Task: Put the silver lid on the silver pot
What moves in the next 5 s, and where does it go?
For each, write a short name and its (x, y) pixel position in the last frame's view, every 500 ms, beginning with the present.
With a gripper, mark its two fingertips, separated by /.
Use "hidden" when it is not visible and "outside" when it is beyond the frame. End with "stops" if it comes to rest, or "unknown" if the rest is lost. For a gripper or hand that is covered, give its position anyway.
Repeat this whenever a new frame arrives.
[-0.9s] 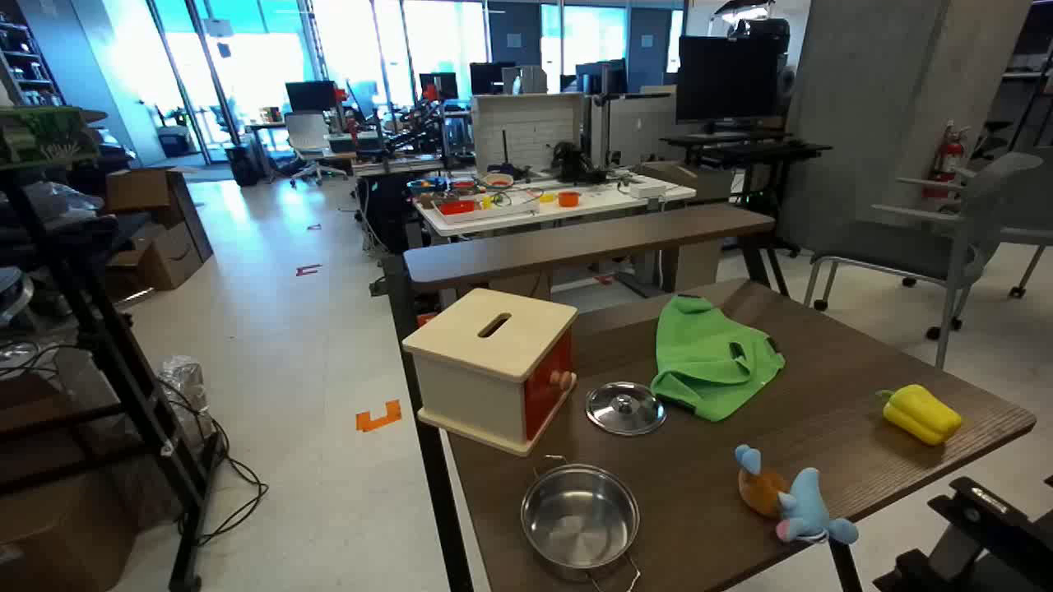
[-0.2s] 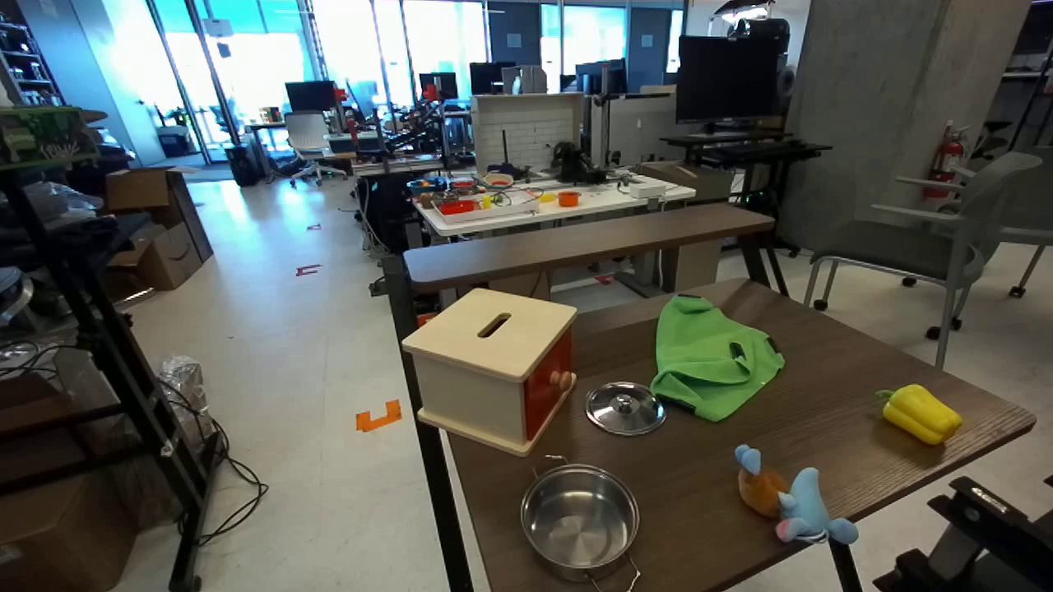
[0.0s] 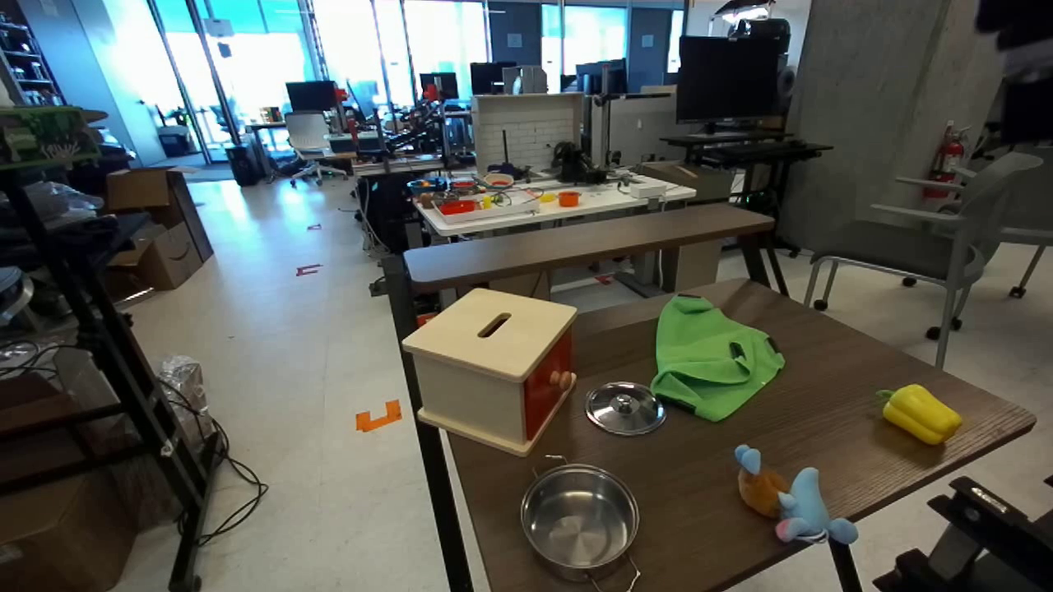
gripper: outside/(1032, 146) (839, 261)/(786, 301) (733, 272)/(686, 304) (685, 318)/(647, 354) (650, 354)/(618, 392) (641, 378)/(612, 417) (633, 391)/(608, 429) (616, 401)/(606, 416) (612, 402)/(606, 411) (610, 401)/(605, 411) (616, 390)/(611, 401)

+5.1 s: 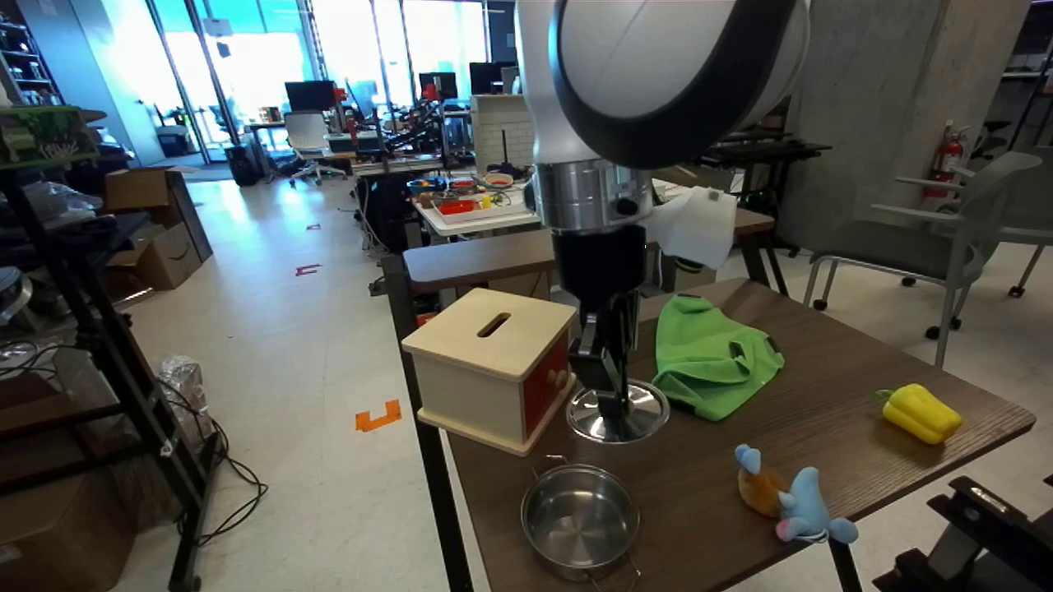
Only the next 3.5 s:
silver lid: (617, 409) (622, 465) (615, 498) (588, 508) (567, 501) (551, 495) stops
silver pot: (579, 521) (579, 521) (580, 521) (586, 516) (567, 510) (551, 505) stops
gripper: (618, 397)/(613, 408) (620, 448)/(618, 463) (615, 480)/(614, 497) (590, 490)/(590, 508) (571, 486)/(570, 504) (550, 474)/(550, 492) (554, 450)/(552, 506) (557, 431)/(554, 508)

